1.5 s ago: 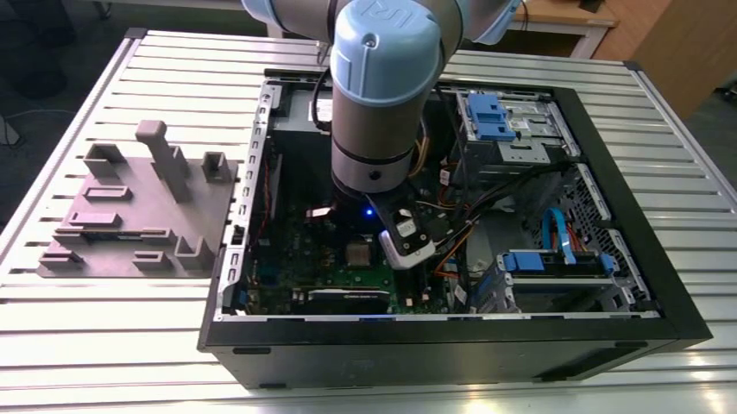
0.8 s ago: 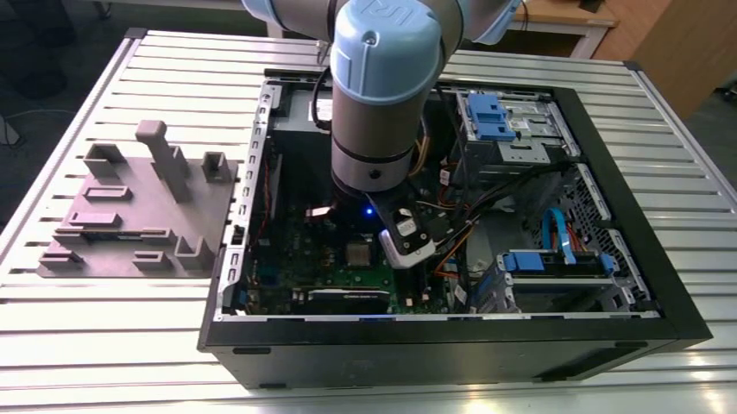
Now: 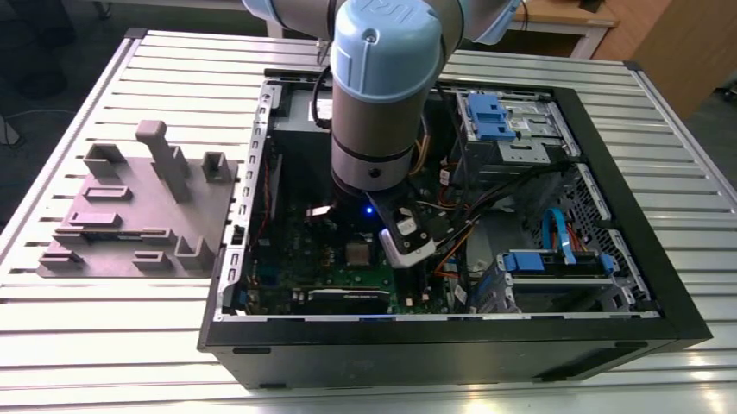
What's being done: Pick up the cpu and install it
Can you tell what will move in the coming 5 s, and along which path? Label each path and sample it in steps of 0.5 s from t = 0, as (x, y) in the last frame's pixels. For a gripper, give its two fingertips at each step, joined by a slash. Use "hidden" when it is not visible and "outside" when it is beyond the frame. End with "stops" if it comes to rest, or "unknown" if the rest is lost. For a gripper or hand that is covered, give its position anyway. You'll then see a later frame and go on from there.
gripper: (375, 260)/(347, 260) (375, 260)/(347, 259) (375, 260)/(347, 260) (375, 260)/(347, 260) (375, 260)/(347, 260) (378, 259)/(345, 259) (378, 256)/(345, 256) (372, 255)/(351, 255) (364, 255)/(359, 255) stops

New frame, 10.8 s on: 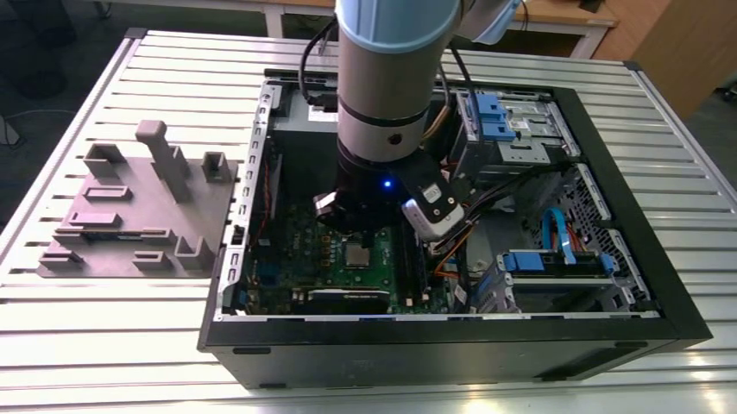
gripper: (371, 245)/(370, 245) (375, 245)/(375, 245) (375, 245)/(375, 245) (375, 245)/(375, 245) (376, 245)/(375, 245) (376, 245)/(376, 245) (378, 243)/(378, 243) (384, 233)/(384, 233) (385, 225)/(385, 225) stops

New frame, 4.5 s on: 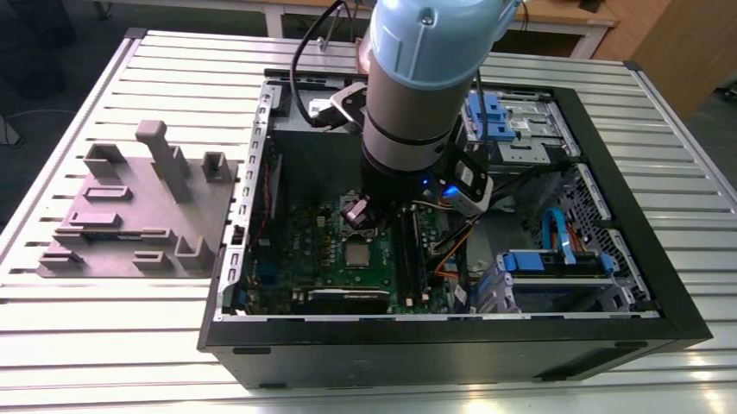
gripper: (385, 225)/(385, 225) (385, 225)/(385, 225) (385, 224)/(385, 224) (385, 218)/(384, 218) (385, 216)/(385, 216) (385, 210)/(385, 210) (389, 208)/(389, 208) stops

